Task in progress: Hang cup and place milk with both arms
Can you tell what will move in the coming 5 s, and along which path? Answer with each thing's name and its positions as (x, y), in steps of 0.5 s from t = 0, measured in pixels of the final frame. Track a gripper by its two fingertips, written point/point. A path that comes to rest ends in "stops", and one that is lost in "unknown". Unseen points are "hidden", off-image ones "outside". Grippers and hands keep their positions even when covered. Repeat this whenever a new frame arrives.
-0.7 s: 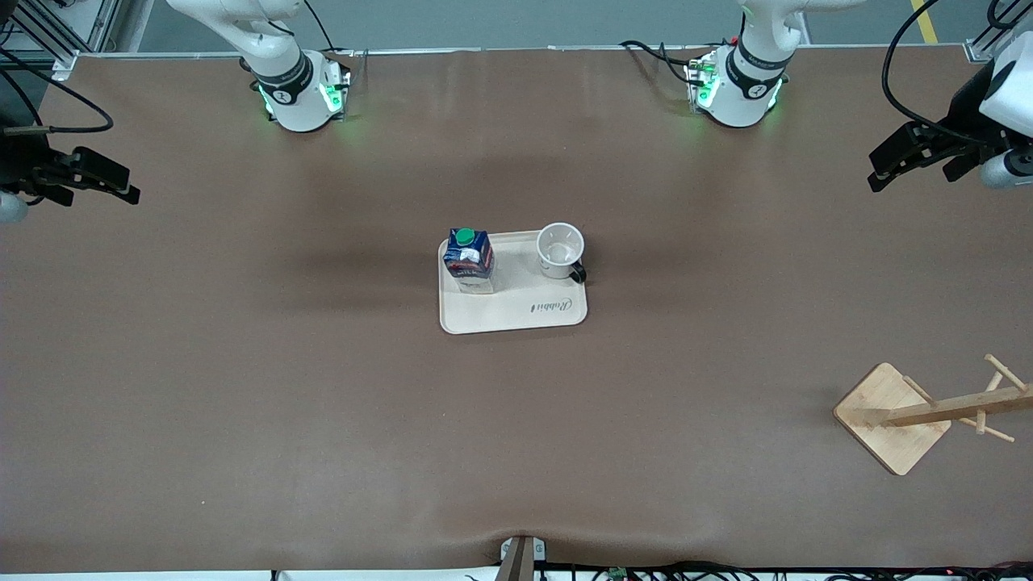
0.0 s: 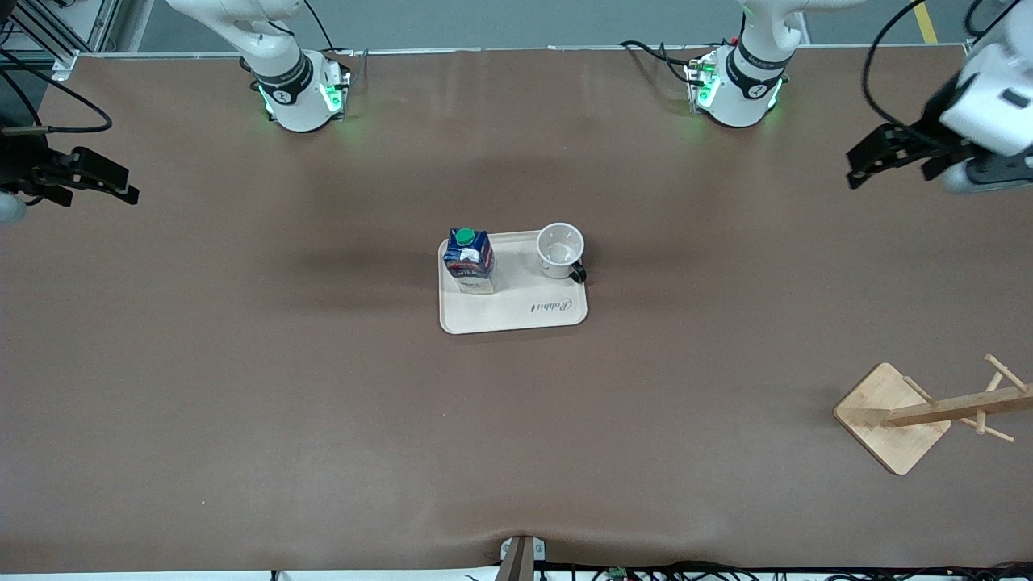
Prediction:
blue milk carton: (468, 260) (468, 260) (468, 260) (468, 260) (468, 260) (468, 260) (468, 260) (468, 260) (468, 260) (468, 260) (439, 261)
white smiley mug: (560, 252) (560, 252) (560, 252) (560, 252) (560, 252) (572, 261) (605, 270) (714, 276) (849, 288) (938, 294) (968, 314)
robot's left gripper: (854, 183)/(922, 175) (703, 202)/(763, 195) (609, 223)/(655, 208) (574, 235)/(607, 217) (567, 239)/(583, 228) (571, 246)/(573, 244) (619, 248)/(622, 246) (744, 261)/(747, 260) (887, 278)/(892, 277) (987, 286)/(992, 287) (1009, 314)/(1014, 316)
robot's right gripper: (74, 200)/(135, 198) (73, 206)/(133, 205) (76, 212)/(136, 210) (80, 213)/(138, 212) (90, 220)/(147, 219) (149, 218)/(204, 223) (297, 215)/(348, 225) (411, 221)/(458, 232) (446, 229)/(492, 239) (450, 245)/(479, 250) (433, 235)/(463, 244)

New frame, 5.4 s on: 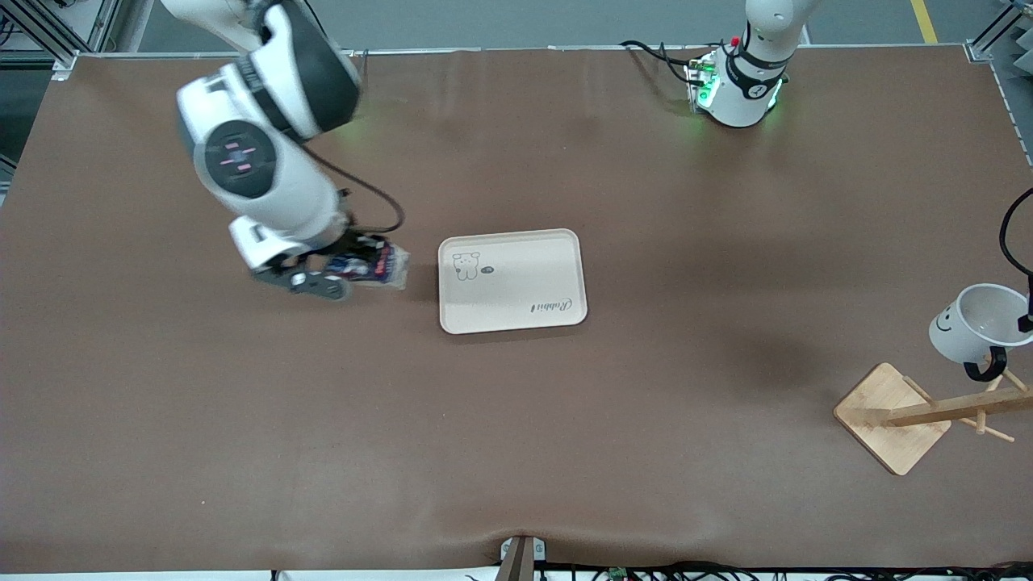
blue milk carton: (371, 263) (317, 269) (262, 275) (218, 279) stops
white smiley mug: (981, 328) (977, 343) (973, 357) (970, 370) (969, 374) (965, 384) (965, 383) (966, 380) (968, 377) stops
robot's left gripper: (1026, 327)/(1031, 329) outside (1020, 343)/outside (971, 307)/outside (927, 263)/(998, 259) (906, 230)/(985, 225) (916, 186)/(993, 179) (913, 172)/(988, 165) (900, 178)/(972, 172) stops
robot's right gripper: (341, 248)/(370, 255) (225, 263)/(253, 267) (178, 270)/(204, 272) (178, 271)/(203, 272) (174, 263)/(213, 266) (170, 258)/(215, 261) (121, 268)/(173, 269) (95, 253)/(157, 252) (85, 201)/(147, 202) (55, 191)/(120, 189) (65, 199)/(128, 197)

